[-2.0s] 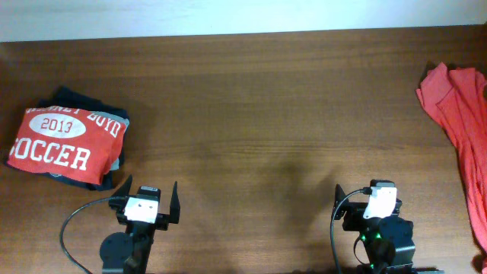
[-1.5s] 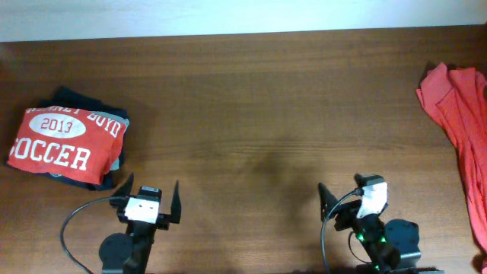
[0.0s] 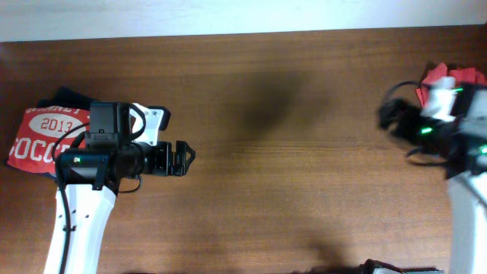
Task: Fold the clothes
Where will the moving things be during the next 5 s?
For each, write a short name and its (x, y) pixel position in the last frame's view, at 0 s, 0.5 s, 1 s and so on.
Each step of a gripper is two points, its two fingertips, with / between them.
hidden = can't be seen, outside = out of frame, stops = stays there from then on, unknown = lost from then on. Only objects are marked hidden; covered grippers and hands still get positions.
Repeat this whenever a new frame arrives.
red soccer T-shirt: (467, 133) (467, 133) (467, 133) (467, 133) (458, 124) (410, 95) (323, 97) (291, 120) (283, 126) stops
robot's left gripper: (157, 152)/(193, 154) (157, 148)/(193, 151) (157, 147)/(193, 150) (157, 147)/(193, 151) (157, 147)/(193, 151) (155, 134)/(192, 139) (150, 116)/(189, 127) (134, 105)/(178, 117) (149, 121)/(181, 130) (194, 169)/(216, 177) (187, 183)/(211, 189)
robot's right gripper: (391, 108)/(424, 129) (438, 101)/(456, 120) (437, 89)/(451, 106) (439, 101)/(451, 113) (444, 95)/(444, 95) (405, 23)/(406, 23) (296, 64)/(296, 64) (225, 114)/(227, 113) (291, 92)/(312, 91) (359, 105)/(381, 111) (359, 105)/(381, 111)

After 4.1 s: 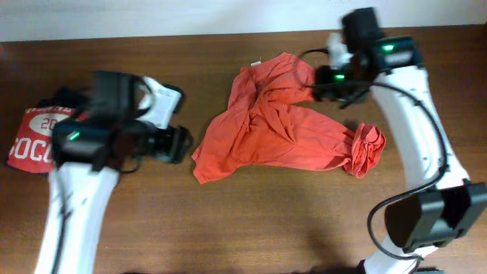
red soccer T-shirt: (283, 126) (283, 126) (283, 126) (283, 126) (282, 124) (273, 122) (267, 121) (262, 125) (256, 130) stops
robot's left gripper: (166, 132)/(191, 141) (191, 173)/(213, 180) (188, 182)/(212, 188) (201, 183)/(201, 183) (187, 141)/(187, 141) (178, 141)/(178, 141) (153, 141)/(153, 141) (136, 127)/(136, 127) (141, 135)/(141, 135) stops
robot's right gripper: (311, 94)/(333, 96) (359, 105)/(381, 111) (359, 105)/(381, 111) (360, 104)/(385, 110) (358, 124)/(383, 132) (341, 156)/(353, 161) (382, 138)/(382, 138) (393, 120)/(412, 131) (355, 120)/(374, 127) (314, 118)/(330, 120) (322, 125)/(322, 125)

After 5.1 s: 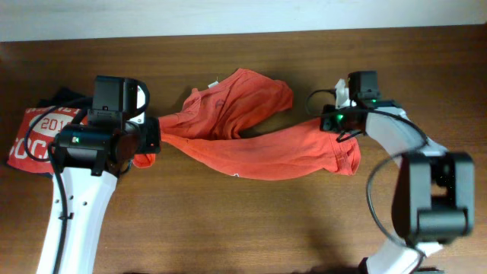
red soccer T-shirt: (256, 130) (266, 117) (255, 122) (261, 135) (268, 148) (274, 161) (274, 161) (274, 160) (274, 160) (295, 158) (309, 156)
robot's left gripper: (143, 134)/(143, 134) (139, 117)/(139, 117) (95, 90)/(95, 90) (36, 123)/(36, 123) (113, 38)/(113, 38) (158, 31)/(188, 38) (128, 63)/(170, 72) (147, 109)/(177, 109) (154, 124)/(182, 124) (153, 128)/(183, 128) (165, 114)/(196, 115)
robot's right gripper: (324, 121)/(325, 121) (384, 87)/(385, 87) (428, 105)/(428, 105) (478, 129)/(478, 129) (450, 90)/(450, 90) (381, 59)/(406, 67) (389, 90)/(421, 102) (376, 122)/(389, 127) (362, 147)/(362, 148) (394, 146)/(394, 146) (408, 148)/(413, 152)

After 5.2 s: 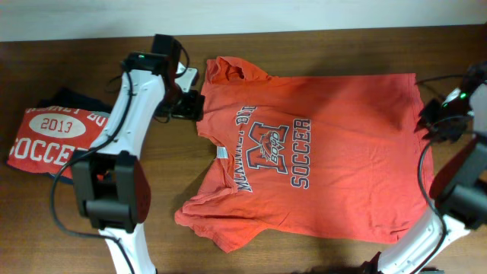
red soccer T-shirt: (309, 156) (309, 156) (295, 148) (260, 137) (260, 137) (268, 139) (286, 142) (293, 144) stops
robot's left gripper: (177, 115)/(202, 117) (197, 119)/(202, 119) (187, 96)/(187, 96) (134, 75)/(151, 67) (136, 84)/(154, 78) (144, 97)/(161, 93) (143, 95)/(156, 92) (117, 71)/(139, 71) (99, 116)/(127, 111) (145, 187)/(168, 182) (168, 231)/(188, 223)
robot's right gripper: (415, 130)/(423, 137) (411, 103)/(419, 110) (407, 108)/(416, 115) (395, 104)/(410, 115) (368, 145)/(387, 158) (382, 164)/(383, 164) (404, 146)/(416, 156) (418, 116)/(433, 131) (416, 120)/(432, 136) (407, 145)/(430, 166) (401, 182)/(422, 207)

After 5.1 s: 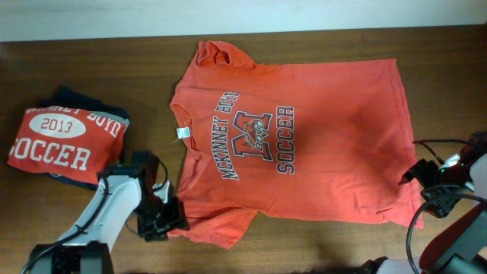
red soccer T-shirt: (293, 144) (293, 144) (293, 144) (293, 144) (294, 142) (297, 143) (299, 137) (297, 125) (297, 121) stops
robot's left gripper: (169, 238)/(188, 229) (166, 240)/(185, 230) (170, 229)/(180, 223) (181, 221)/(182, 221) (176, 200)/(177, 199) (176, 200)/(176, 200) (173, 190)/(173, 190) (170, 162)/(170, 162) (171, 137)/(171, 136) (163, 125)/(185, 120) (169, 120)/(194, 120)
robot's right gripper: (401, 183)/(422, 208) (401, 182)/(422, 206) (402, 182)/(422, 206) (400, 183)/(421, 207) (393, 205)/(411, 231) (407, 224)/(410, 232) (400, 222)/(401, 223) (412, 177)/(414, 179) (402, 139)/(403, 140) (396, 118)/(409, 133) (380, 135)/(392, 151)

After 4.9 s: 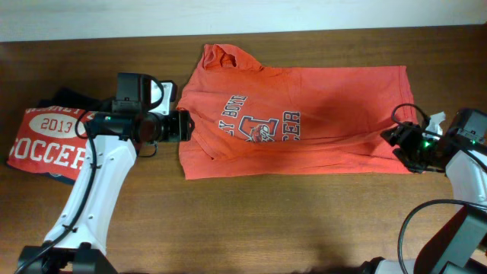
robot's left gripper: (167, 126)/(191, 125) (175, 77)/(200, 77) (192, 53)/(211, 54) (206, 63)/(216, 64) (197, 61)/(206, 62) (201, 60)/(215, 62) (207, 63)/(214, 65) (205, 49)/(205, 49) (198, 49)/(198, 49) (201, 51)/(201, 51) (207, 55)/(207, 55)
robot's right gripper: (383, 133)/(395, 149) (367, 119)/(385, 133) (376, 96)/(397, 109) (376, 104)/(397, 118) (384, 97)/(406, 111) (381, 103)/(403, 116) (380, 107)/(401, 120) (383, 99)/(405, 113) (395, 89)/(413, 103) (410, 63)/(427, 75) (387, 59)/(404, 68)

